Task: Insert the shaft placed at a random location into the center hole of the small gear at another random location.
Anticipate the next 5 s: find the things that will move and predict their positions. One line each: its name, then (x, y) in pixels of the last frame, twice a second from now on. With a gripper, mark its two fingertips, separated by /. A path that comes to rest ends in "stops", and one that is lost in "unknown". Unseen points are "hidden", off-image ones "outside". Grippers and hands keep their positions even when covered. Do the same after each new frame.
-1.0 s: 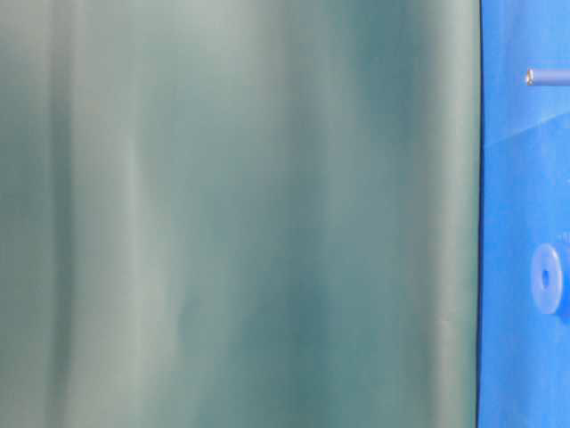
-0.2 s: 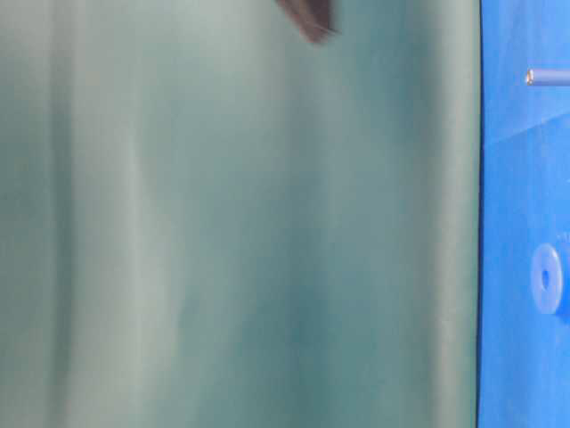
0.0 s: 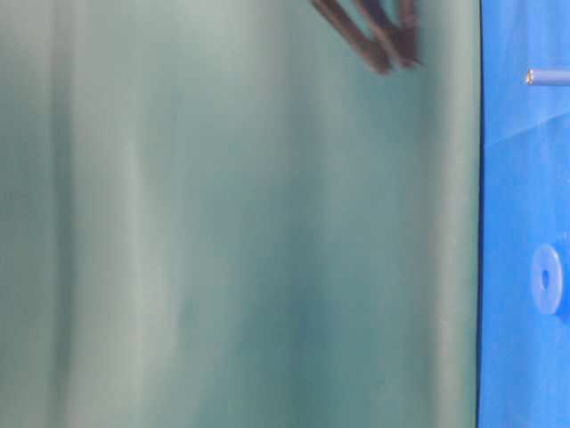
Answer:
metal cylindrical shaft: (565, 78) (565, 78) (565, 78) (560, 78) (491, 77) (477, 95) (459, 193) (483, 232) (506, 272) (513, 281) (515, 281)
black robot gripper: (409, 61)/(383, 69) (523, 89)/(486, 87) (539, 90)/(523, 90) (530, 90)/(521, 91) (461, 88)/(454, 89) (448, 106)/(441, 106) (429, 204)/(424, 202) (452, 245)/(447, 241) (476, 285)/(470, 281) (483, 295)/(477, 290) (485, 296)/(480, 291)

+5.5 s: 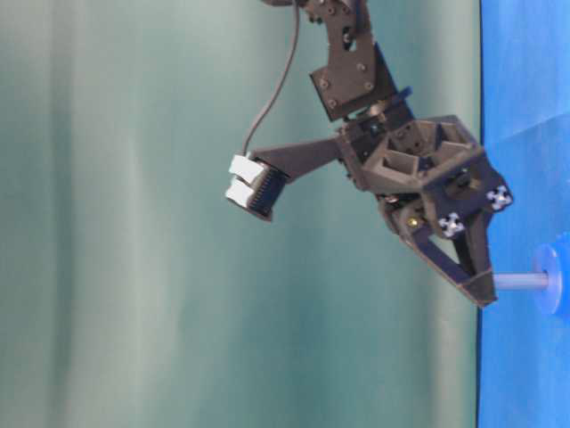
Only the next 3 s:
metal cylindrical shaft: (517, 282) (542, 282) (566, 282) stops
black robot gripper: (487, 297)/(482, 292) (513, 298)/(508, 292) (539, 299)/(533, 293) (522, 304)/(511, 293) (504, 309)/(488, 292) (447, 296)/(438, 287) (417, 239)/(404, 231)

